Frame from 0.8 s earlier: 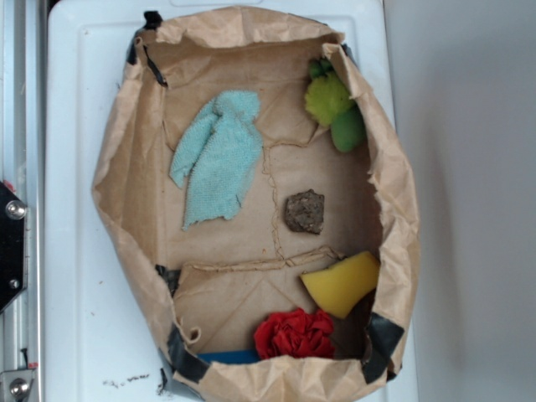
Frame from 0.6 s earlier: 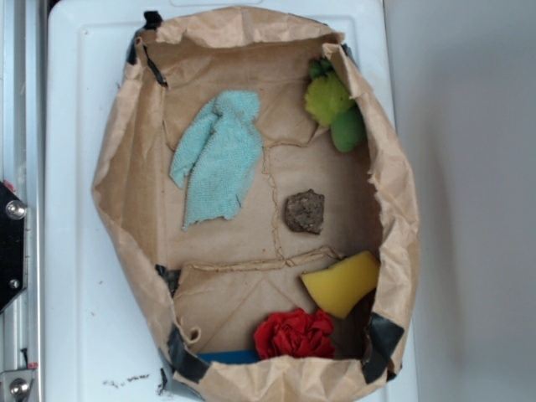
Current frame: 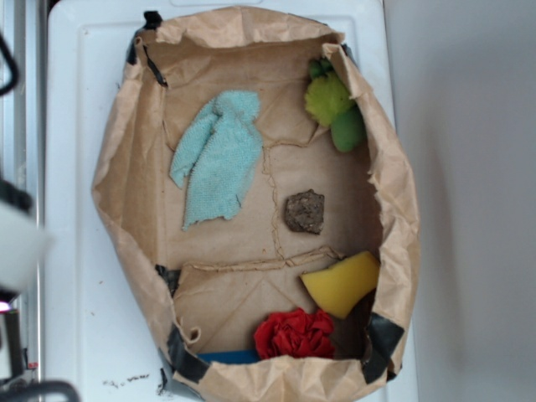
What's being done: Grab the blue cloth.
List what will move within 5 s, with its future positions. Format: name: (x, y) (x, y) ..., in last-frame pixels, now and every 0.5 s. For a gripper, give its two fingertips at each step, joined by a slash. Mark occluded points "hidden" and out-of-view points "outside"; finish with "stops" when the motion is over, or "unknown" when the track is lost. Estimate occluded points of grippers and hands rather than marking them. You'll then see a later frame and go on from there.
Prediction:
brown rock: (304, 212) (304, 212) (304, 212) (304, 212) (304, 212) (304, 212) (304, 212) (304, 212) (304, 212) hidden (322, 193)
robot's right gripper: (11, 202)/(10, 337) (129, 203)/(127, 318) (217, 175)/(221, 269) (242, 150)/(251, 236) (248, 131)/(259, 215) (242, 128)/(251, 209) (232, 136)/(249, 215) (218, 160)/(260, 222) (233, 158)/(292, 200) (234, 159)/(294, 197) (221, 156)/(278, 196)

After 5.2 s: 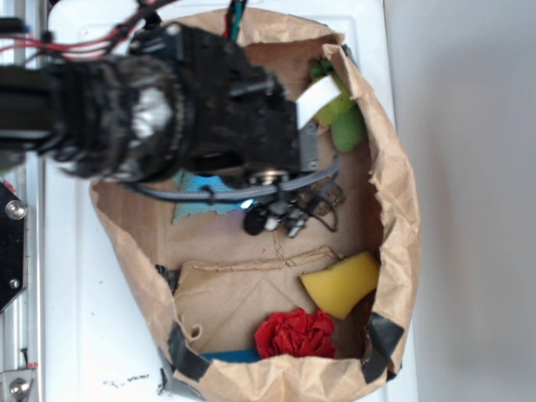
light blue cloth: (214, 160) (214, 161) (214, 162) (216, 166) (218, 169) (221, 173) (229, 182) (238, 198) (258, 197) (249, 174) (232, 180)
robot's right gripper: (206, 153)/(262, 195) (187, 150)/(243, 195) (193, 144)/(249, 188) (203, 146)/(257, 187) (219, 157)/(245, 179) (224, 164)/(238, 179) (235, 172)/(242, 193) (235, 178)/(238, 203) (255, 175)/(258, 201) (242, 171)/(245, 201) (227, 177)/(230, 207)

